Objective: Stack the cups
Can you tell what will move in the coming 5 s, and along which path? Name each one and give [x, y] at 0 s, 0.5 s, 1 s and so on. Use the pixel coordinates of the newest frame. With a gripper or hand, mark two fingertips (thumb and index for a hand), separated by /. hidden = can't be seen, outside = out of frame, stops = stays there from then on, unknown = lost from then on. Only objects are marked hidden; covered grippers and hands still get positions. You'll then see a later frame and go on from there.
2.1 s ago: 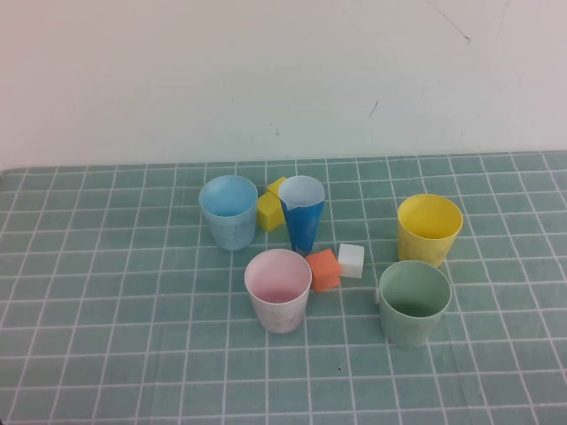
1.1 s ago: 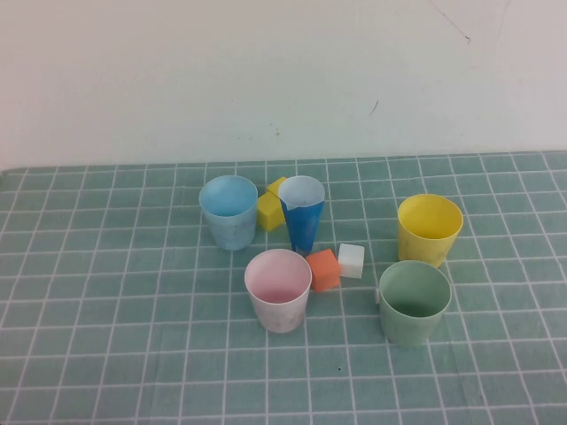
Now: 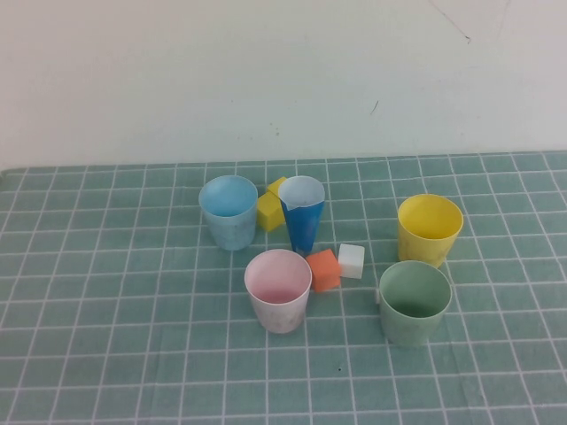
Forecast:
light blue cup: [229, 212] [229, 212] [229, 212] [229, 212] [228, 207] [224, 196] [234, 202] [283, 262] [276, 253] [276, 262] [277, 272]
robot's left gripper: outside outside outside [124, 134]/[129, 134] [197, 166]/[230, 179] [209, 207]/[219, 210] [205, 171]/[206, 171] [271, 242]/[272, 243] [255, 230]/[256, 230] [243, 198]/[258, 208] [143, 20]/[144, 20]
robot's right gripper: outside outside outside outside outside outside outside outside outside outside [501, 250]/[501, 250]

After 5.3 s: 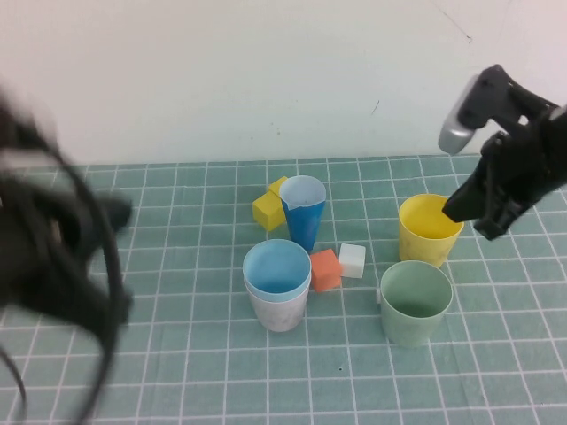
yellow cup: [429, 230] [429, 230] [430, 195] [426, 246] [423, 277] [417, 290] [389, 202] [296, 226] [294, 244] [284, 253] [276, 259]
pale green cup: [414, 302] [414, 302] [414, 302] [414, 302] [416, 302] [416, 302] [379, 213] [289, 236] [290, 254] [283, 262] [277, 269]
robot's left gripper: [127, 203]/[127, 204] [129, 343]/[130, 343] [105, 331]/[105, 331] [127, 328]/[127, 328] [126, 328]/[127, 328] [127, 327]/[127, 328] [129, 325]/[129, 325] [131, 321]/[132, 322] stops
robot's right gripper: [449, 214]/[450, 213] [429, 211]/[447, 184] [437, 197]/[438, 195] [428, 221]/[429, 220] [430, 252]/[431, 250] [422, 296]/[432, 276] [381, 204]/[382, 201] [293, 219]/[293, 216] [289, 232]/[294, 217] [319, 89]/[321, 82] outside

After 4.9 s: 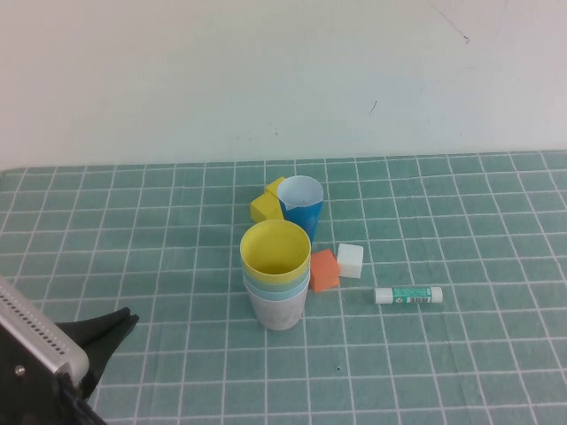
robot's left gripper: [132, 321]/[132, 321] [119, 315]/[119, 315] [111, 326]/[111, 327] [110, 328]/[111, 328] [109, 336]/[109, 336] [5, 384]/[5, 384] outside stops

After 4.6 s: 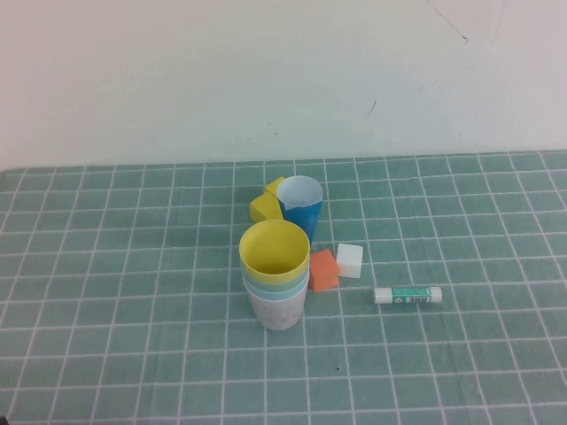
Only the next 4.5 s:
human hand: outside outside outside outside outside outside outside outside [546, 286]/[529, 317] [395, 268]/[384, 290]

